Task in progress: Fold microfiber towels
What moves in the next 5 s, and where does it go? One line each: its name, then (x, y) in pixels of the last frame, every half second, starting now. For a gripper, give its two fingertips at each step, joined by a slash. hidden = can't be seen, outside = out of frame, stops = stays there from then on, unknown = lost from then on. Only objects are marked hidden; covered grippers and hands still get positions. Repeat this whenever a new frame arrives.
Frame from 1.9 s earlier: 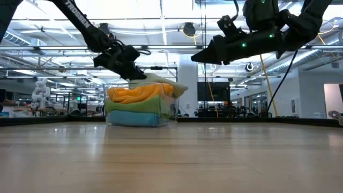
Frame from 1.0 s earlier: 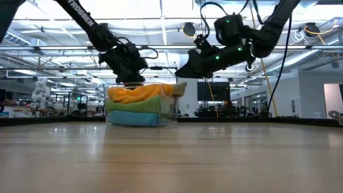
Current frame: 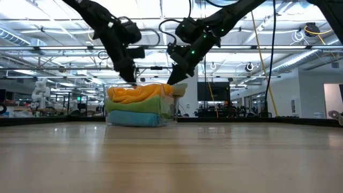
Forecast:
clear plastic bin of towels: (141, 105) (141, 105) (141, 105) (140, 105) (139, 105) (138, 105) (136, 105) stops
robot's left gripper: (137, 88)/(137, 88) (138, 87)/(138, 87) (140, 97)/(140, 97) (141, 108)/(141, 108) (139, 88)/(139, 88) (150, 82)/(150, 82) (161, 75)/(161, 75) (159, 101)/(159, 101) (157, 94)/(157, 94) (131, 84)/(131, 84) (106, 75)/(106, 75)
robot's right gripper: (169, 85)/(169, 85) (163, 97)/(163, 97) (162, 98)/(162, 98) (171, 79)/(171, 79) (173, 93)/(173, 93) (168, 91)/(168, 91) (162, 99)/(162, 99) (163, 95)/(163, 95) (170, 85)/(170, 85) (191, 80)/(191, 80) (214, 80)/(214, 80)

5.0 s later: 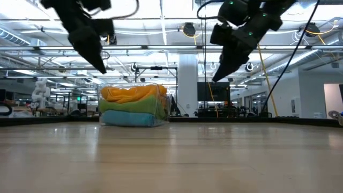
clear plastic bin of towels: (134, 105) (134, 105) (143, 105) stops
gray waffle-weave towel: (338, 117) (338, 117) (338, 117) (338, 117) (337, 121) (338, 122) (338, 118) (328, 111) (304, 101) (281, 96) (273, 106)
robot's left gripper: (106, 75)/(106, 75) (90, 96)/(91, 96) (106, 102)/(107, 102) (108, 93)/(108, 93) (117, 66)/(117, 65) (128, 60)/(128, 59) (147, 63)/(147, 63) (154, 65)/(154, 64) (160, 34)/(161, 26) (169, 9)/outside (179, 17)/outside
robot's right gripper: (214, 80)/(214, 80) (232, 86)/(232, 86) (270, 82)/(270, 83) (326, 84)/(321, 87) outside/(329, 125) outside outside (310, 90)/(310, 90) (228, 10)/(228, 10) (205, 10)/(205, 10) (196, 11)/(196, 11)

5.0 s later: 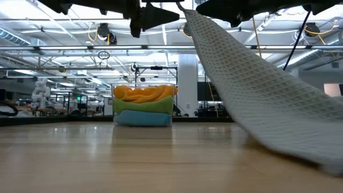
gray waffle-weave towel: (273, 106) (265, 112) (263, 120) (262, 121) stops
robot's left gripper: (179, 17)/outside (190, 26)/(194, 17) (181, 31)/(182, 31) (175, 40)/(175, 39) (174, 43)/(174, 42) stops
robot's right gripper: (196, 11)/(196, 11) (193, 14)/(193, 14) (209, 27)/(209, 29) (257, 109)/(252, 107) (252, 124)/(248, 119) (251, 127)/(248, 119) (255, 120)/(255, 119) (263, 118)/(261, 116) (265, 125)/(263, 117) (275, 121)/(275, 114) (283, 109)/(289, 107)

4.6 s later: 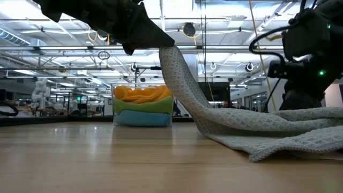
gray waffle-weave towel: (262, 122) (262, 122) (262, 122) (259, 119) (260, 102) (236, 92) (214, 96) (210, 103) (209, 106) (209, 108) (206, 108)
robot's left gripper: (173, 44)/(173, 44) (173, 44)/(173, 43) (172, 46)/(172, 45) (173, 45)/(173, 44) outside outside (139, 10)/(139, 9) (123, 39)/(123, 39) (144, 38)/(144, 38) (144, 45)/(144, 45) (146, 45)/(146, 45)
robot's right gripper: (277, 121)/(278, 115) (281, 109)/(287, 108) (275, 116)/(281, 116) (279, 117)/(279, 117) (275, 49)/(275, 49) outside (272, 21)/(272, 21) (278, 47)/(278, 47) (267, 49)/(267, 49) (269, 73)/(269, 73) (263, 72)/(263, 72)

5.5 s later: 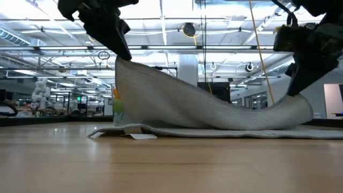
gray waffle-weave towel: (206, 115) (210, 118) (211, 119) (211, 121) (213, 123) (220, 129) (220, 129) (220, 129) (223, 128) (218, 129) (201, 131)
robot's left gripper: (131, 60)/(130, 60) (127, 72)/(126, 72) (120, 81)/(119, 81) (121, 72)/(121, 72) (119, 74)/(119, 74) (124, 70)/(119, 64) (120, 81)/(122, 77) (102, 108)/(115, 91) (99, 142)/(118, 123) (104, 149)/(104, 148) (8, 150)/(8, 150)
robot's right gripper: (287, 93)/(287, 93) (309, 99)/(309, 99) (331, 116)/(331, 116) outside outside outside (300, 87)/(293, 96) (282, 80)/(274, 86) (279, 74)/(271, 81) (253, 68)/(248, 76) (188, 70)/(187, 78)

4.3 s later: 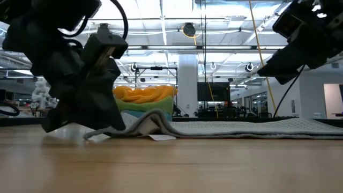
gray waffle-weave towel: (225, 128) (208, 130) (190, 132) (173, 133) (173, 133) (173, 133) (173, 133) (170, 131) (171, 122) (205, 96) (246, 74)
robot's left gripper: (105, 152)/(112, 146) (52, 149)/(52, 148) outside outside (2, 141)/(2, 141) (4, 140)/(3, 140) (5, 140)/(4, 140) (8, 138)/(8, 138) (34, 109)/(33, 109) outside outside
robot's right gripper: (268, 65)/(261, 73) (226, 66)/(221, 76) (125, 72)/(130, 78) (78, 92)/(86, 96) (74, 104)/(81, 106) (67, 108)/(76, 105) (74, 125)/(79, 120) (75, 122)/(75, 122) (101, 82)/(101, 82) (162, 3)/(162, 3) outside

